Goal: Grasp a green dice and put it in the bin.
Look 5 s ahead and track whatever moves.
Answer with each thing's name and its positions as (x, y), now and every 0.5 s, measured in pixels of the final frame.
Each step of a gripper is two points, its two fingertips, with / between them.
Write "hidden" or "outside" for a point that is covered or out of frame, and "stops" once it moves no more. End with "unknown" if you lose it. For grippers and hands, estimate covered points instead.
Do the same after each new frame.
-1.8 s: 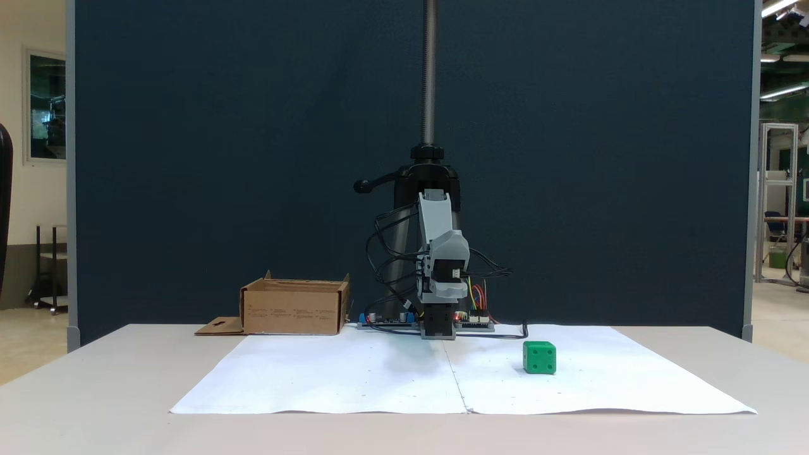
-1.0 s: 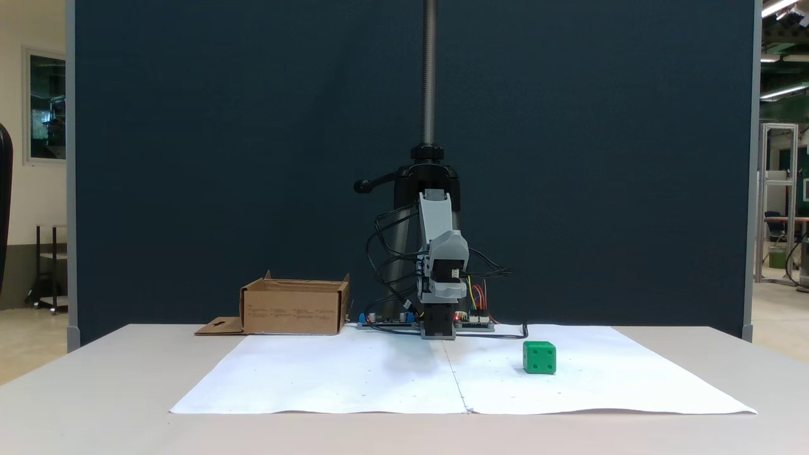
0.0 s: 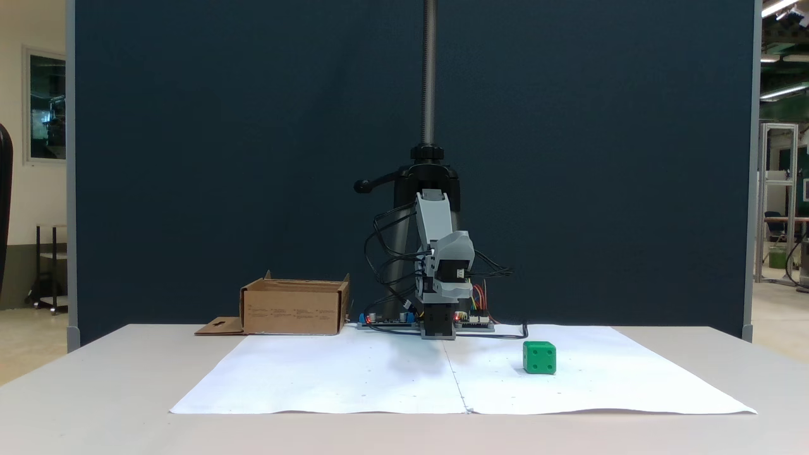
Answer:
gripper: (464, 222)/(466, 263) (476, 239)/(475, 280) (498, 249)/(497, 280) (510, 306)/(513, 313) (536, 303)/(536, 309) (552, 303)/(549, 307) (562, 334)/(556, 332) (568, 346)/(562, 342) (571, 355)/(566, 351) (568, 363)/(564, 358) (570, 374)/(565, 368)

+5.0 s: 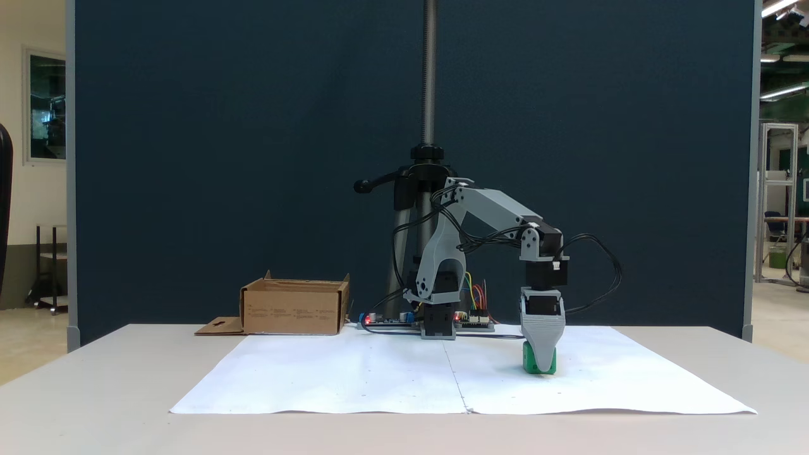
green dice: (540, 358) (540, 358) (540, 359) (540, 360) (539, 361) (530, 359) (465, 310) (386, 268) (346, 261) (314, 261) hidden
gripper: (570, 374)/(565, 368) (569, 378)/(564, 371) (569, 380)/(564, 374) (568, 380)/(565, 375) (560, 382)/(558, 377) (557, 382)/(556, 378) (472, 313)/(485, 318) (364, 263)/(380, 275) (285, 222)/(299, 237) (272, 229)/(284, 241) (276, 257)/(290, 266)

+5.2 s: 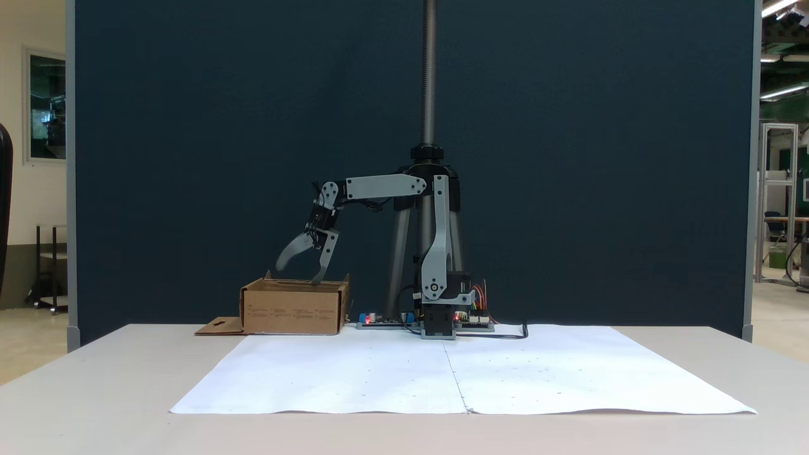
gripper: (268, 261)/(290, 273) (256, 262)/(284, 277) (241, 211)/(266, 241) (320, 201)/(341, 238) (447, 230)/(451, 264) (451, 228)/(454, 263) (451, 280)/(454, 313) (449, 292)/(452, 328) (446, 252)/(451, 293) (445, 226)/(450, 267) (445, 223)/(450, 265)

